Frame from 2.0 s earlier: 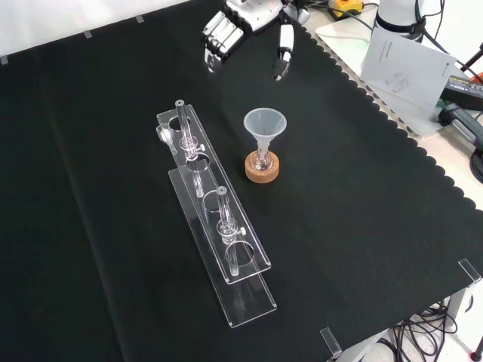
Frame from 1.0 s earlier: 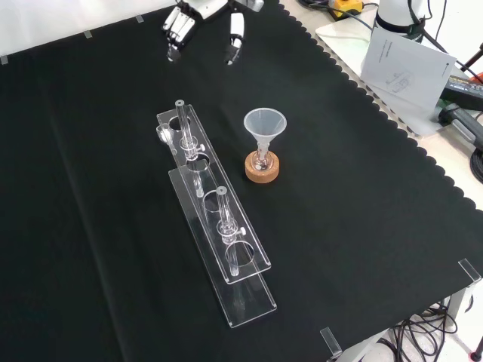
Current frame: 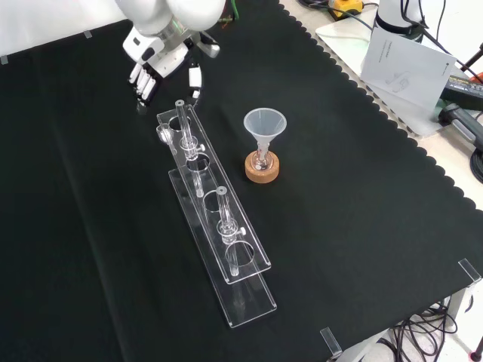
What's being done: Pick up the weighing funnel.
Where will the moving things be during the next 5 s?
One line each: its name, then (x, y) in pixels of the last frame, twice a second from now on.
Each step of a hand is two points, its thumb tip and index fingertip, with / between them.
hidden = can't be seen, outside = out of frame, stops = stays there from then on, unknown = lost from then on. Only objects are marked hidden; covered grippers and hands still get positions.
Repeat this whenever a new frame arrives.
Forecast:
white five-fingered robot hand: (191, 110)/(142, 112) (190, 119)/(143, 124) (189, 127)/(143, 135) (189, 129)/(144, 137) (190, 132)/(145, 139) (189, 132)/(145, 139) (187, 133)/(144, 139) (188, 134)/(144, 140) stops

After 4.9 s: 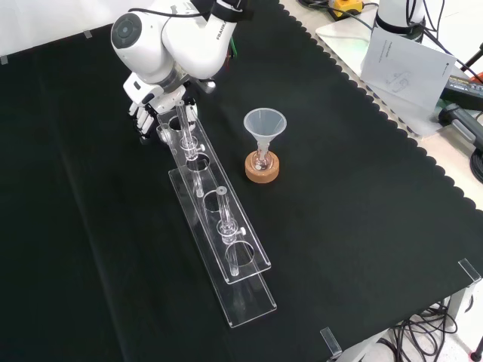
glass weighing funnel: (166, 137) (166, 137) (166, 137) (166, 137) (167, 136) (168, 136) (168, 137) (167, 134) (166, 125) (165, 116) (166, 103)
white five-fingered robot hand: (189, 136)/(145, 143) (189, 135)/(145, 142) (188, 134)/(145, 141) (184, 133)/(150, 138) (179, 131)/(156, 133) (177, 131)/(157, 132) (177, 133)/(157, 135) (177, 131)/(156, 132) (177, 123)/(156, 121) (177, 115)/(156, 111) (177, 103)/(157, 95)

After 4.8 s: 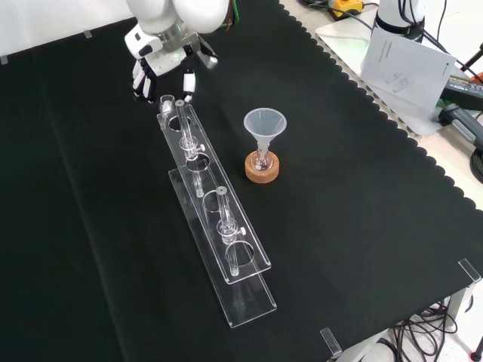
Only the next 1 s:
glass weighing funnel: (166, 109) (167, 94) (174, 75)
white five-fingered robot hand: (177, 109)/(157, 102) (177, 96)/(157, 86) (185, 77)/(164, 69)

